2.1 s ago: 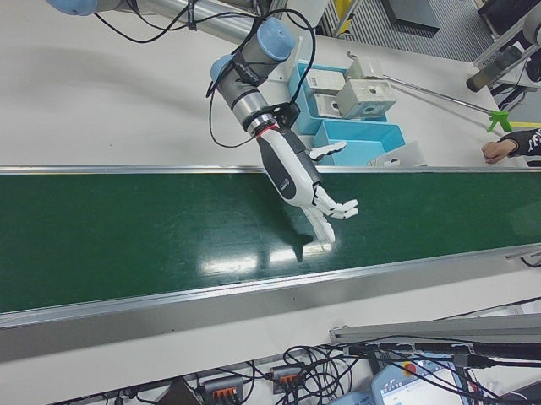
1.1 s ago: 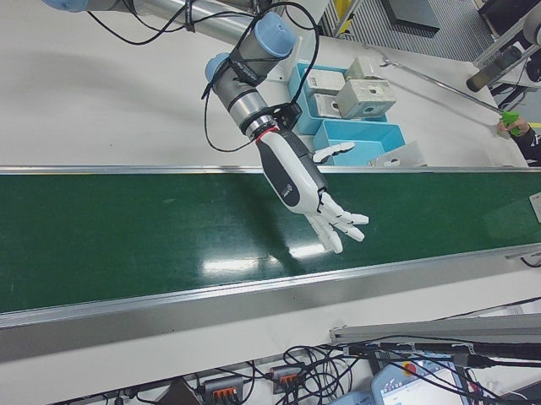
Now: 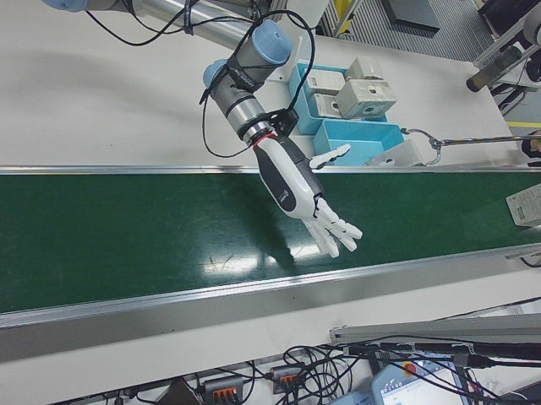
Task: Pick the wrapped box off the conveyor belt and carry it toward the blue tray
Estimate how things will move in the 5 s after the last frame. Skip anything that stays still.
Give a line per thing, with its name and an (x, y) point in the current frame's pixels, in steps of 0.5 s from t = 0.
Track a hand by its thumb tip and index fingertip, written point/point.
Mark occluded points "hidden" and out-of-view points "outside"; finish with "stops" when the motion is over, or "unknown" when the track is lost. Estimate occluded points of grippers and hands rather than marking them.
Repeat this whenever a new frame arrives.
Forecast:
large wrapped box: (527, 205) (522, 204) (517, 203) (511, 202) (504, 202) (495, 203) (486, 204) (474, 204) (456, 205) (438, 206) (419, 207)
blue plastic tray: (336, 99) (336, 99) (336, 99) (336, 99) (336, 99) (336, 99) (336, 99) (336, 99) (339, 99) (350, 100) (374, 104)
small white box: (396, 160) (414, 111) (433, 62) (429, 45) (399, 66) (392, 79) (394, 89) (396, 99) (398, 109) (404, 116) (420, 123)
white printed box: (365, 99) (365, 99) (365, 99) (366, 99) (367, 99) (367, 100) (365, 101) (365, 101) (368, 102) (380, 103) (403, 107)
small white box: (363, 73) (363, 73) (363, 73) (363, 74) (362, 74) (362, 74) (362, 74) (363, 75) (366, 75) (377, 77) (401, 83)
white carton: (324, 84) (324, 84) (324, 84) (324, 84) (324, 84) (323, 84) (323, 84) (322, 84) (324, 85) (336, 85) (360, 88)
white carton with dark spot: (330, 107) (330, 107) (330, 107) (330, 107) (330, 107) (330, 107) (330, 107) (330, 107) (332, 107) (343, 108) (366, 110)
reacher tool with green handle: (482, 140) (488, 109) (495, 78) (492, 63) (478, 67) (475, 76) (478, 88) (478, 99) (474, 106) (474, 110) (482, 115)
white five-fingered robot hand: (350, 147)/(362, 235) (350, 146)/(361, 235) (349, 145)/(361, 235) (349, 145)/(361, 235) (349, 145)/(361, 235) (349, 145)/(361, 235) (349, 145)/(361, 235) (349, 145)/(361, 235) (347, 146)/(358, 237) (341, 153)/(348, 244) (336, 159)/(340, 249)
human hand: (533, 142)/(531, 150) outside outside outside (535, 100)/(533, 110) (534, 107)/(530, 115) (531, 115)/(527, 122) (531, 122)/(526, 128) stops

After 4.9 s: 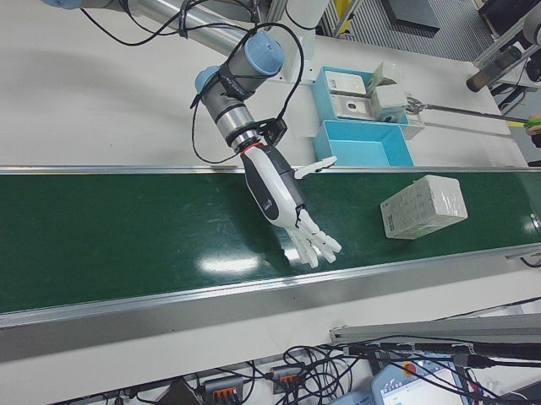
large wrapped box: (423, 207) (406, 208) (389, 208) (368, 209) (347, 210) (335, 208) (333, 201) (331, 195) (371, 159) (439, 103) (433, 104)
blue plastic tray: (359, 101) (418, 113) (473, 124) (473, 124) (473, 124) (473, 119) (473, 110) (472, 101) (450, 93) (414, 87) (403, 89)
small white box: (407, 121) (458, 131) (506, 142) (506, 142) (506, 142) (506, 145) (506, 150) (507, 156) stops
white printed box: (389, 104) (447, 118) (503, 131) (503, 131) (503, 131) (505, 132) (510, 133) (515, 134) stops
small white box: (385, 78) (449, 97) (509, 116) (509, 116) (509, 116) (507, 121) (505, 133) (502, 144) (500, 149) stops
white carton: (345, 86) (408, 96) (468, 105) (468, 105) (468, 105) (471, 111) (475, 122) (480, 133) (482, 138) stops
white carton with dark spot: (352, 109) (410, 115) (466, 121) (466, 121) (466, 121) (467, 125) (470, 132) (472, 139) stops
reacher tool with green handle: (475, 113) (502, 122) (527, 130) (492, 109) (457, 89) (440, 78) (440, 78) (440, 78) (443, 77) (448, 75) (455, 87)
white five-fingered robot hand: (336, 159)/(341, 249) (335, 158)/(339, 250) (334, 158)/(337, 251) (330, 161)/(332, 252) (327, 165)/(328, 253) (326, 166)/(325, 249) (329, 164)/(324, 242) (331, 163)/(323, 234) (372, 130)/(368, 198) (439, 74)/(442, 142) (429, 80)/(436, 140)
human hand: (533, 122)/(529, 130) (527, 132)/(523, 137) (522, 141)/(517, 144) (520, 128)/(516, 133) (519, 116)/(515, 123) (518, 104)/(513, 109) (516, 93)/(509, 92) (515, 82)/(505, 75) (513, 88)/(504, 84) (511, 105)/(506, 110) (518, 101)/(514, 108)

